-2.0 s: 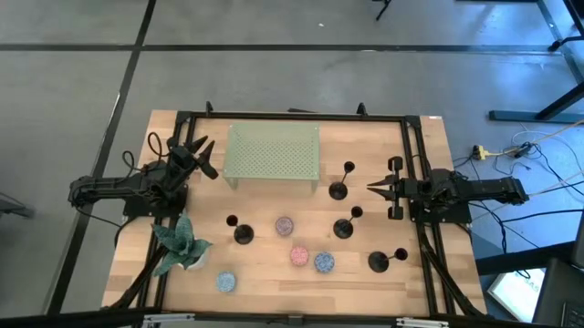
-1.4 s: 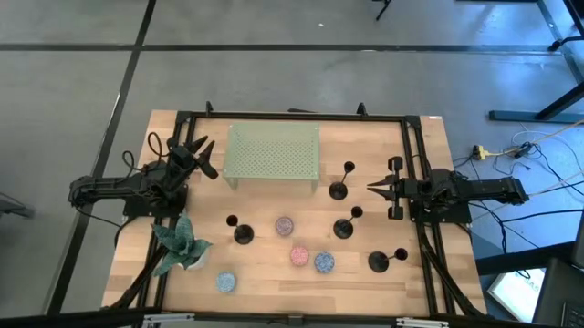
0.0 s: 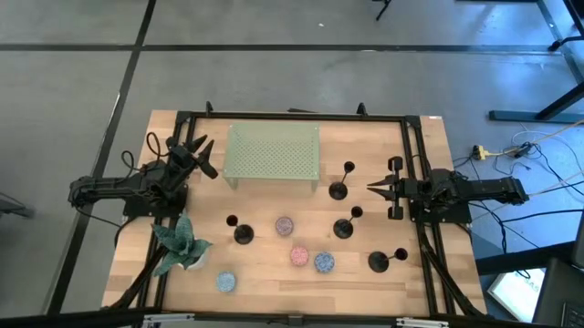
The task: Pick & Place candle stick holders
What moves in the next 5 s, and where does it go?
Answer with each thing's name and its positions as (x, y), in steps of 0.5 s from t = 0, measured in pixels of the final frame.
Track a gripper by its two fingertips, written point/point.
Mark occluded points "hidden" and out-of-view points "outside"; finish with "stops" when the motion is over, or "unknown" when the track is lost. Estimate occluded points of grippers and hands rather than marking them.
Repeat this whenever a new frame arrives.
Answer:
robot's left gripper: (208, 136)/(214, 140) (223, 151)/(226, 158) (225, 165)/(225, 176) (223, 164)/(222, 177) (227, 175)/(223, 189) (235, 201)/(229, 214) (235, 208)/(228, 221) (238, 212)/(231, 225) stops
robot's right gripper: (368, 188)/(368, 186) (368, 188)/(368, 186) (369, 188)/(369, 186) (385, 177)/(385, 175) (382, 175)/(382, 162) (371, 176)/(372, 160) stops

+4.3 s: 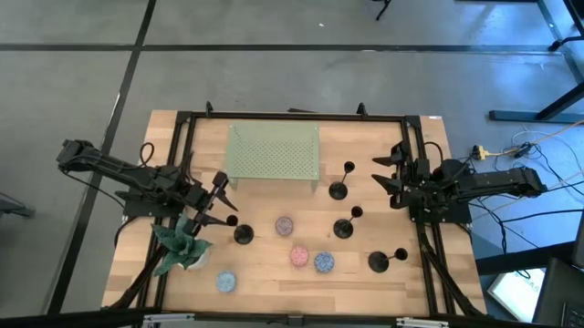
black candlestick holder: (240, 230) (240, 230) (240, 230) (240, 230) (243, 226) (249, 206) (250, 157) (243, 123) (238, 120) stops
robot's left gripper: (238, 212)/(230, 225) (239, 214)/(231, 227) (241, 215)/(232, 230) (244, 217)/(236, 231) (241, 218)/(237, 224) (249, 193)/(246, 202) (239, 115)/(242, 123) (242, 84)/(247, 90) (247, 85)/(252, 90) (232, 91)/(237, 96) (236, 93)/(241, 98)

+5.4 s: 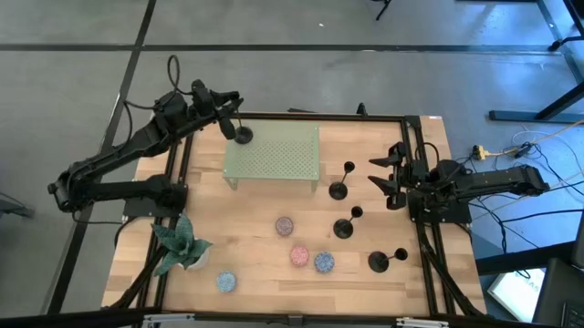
robot's left gripper: (239, 93)/(243, 99) (241, 92)/(246, 99) (240, 91)/(247, 100) (230, 89)/(239, 101) (222, 105)/(226, 121) (237, 145)/(234, 163) (244, 172)/(237, 190) stops
robot's right gripper: (368, 176)/(369, 161) (368, 176)/(369, 161) (368, 176)/(369, 161) (368, 176)/(369, 161) (368, 176)/(369, 161) (368, 177)/(369, 161) (356, 174)/(359, 160) (350, 172)/(354, 157) (346, 171)/(350, 156) (344, 171)/(346, 162) (347, 167)/(348, 160)

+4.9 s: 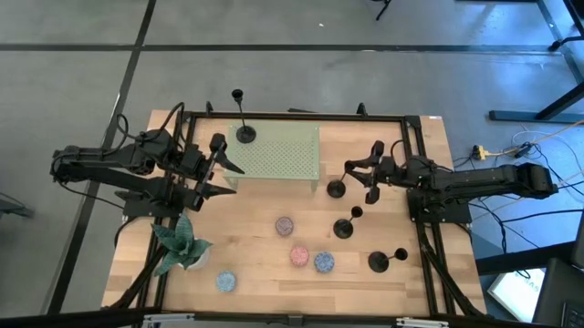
black candlestick holder: (340, 179) (347, 163) (327, 140) (297, 122) (276, 118) (272, 118) stops
robot's right gripper: (346, 169)/(347, 163) (345, 150)/(348, 144) (336, 117)/(339, 109) (283, 105)/(286, 98) (268, 97)/(270, 90) (267, 98)/(269, 92) (265, 100)/(268, 93) (265, 101)/(268, 93) (265, 103)/(268, 95) (264, 106)/(269, 92) (269, 108)/(273, 92)

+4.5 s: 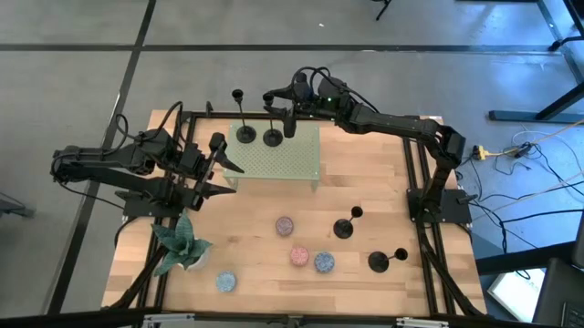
black candlestick holder: (348, 222) (348, 222) (348, 222) (348, 222) (348, 222) (348, 222) (348, 222) (347, 224) (347, 226) (337, 192) (330, 149)
robot's right gripper: (264, 106)/(269, 92) (269, 108)/(273, 92) (294, 129)/(296, 111) (333, 192)/(328, 173) (353, 220)/(349, 202) (353, 223)/(350, 205) (353, 224)/(350, 207) (352, 223)/(349, 209) (351, 221)/(349, 213) (351, 200)/(349, 189) (338, 138)/(339, 127)

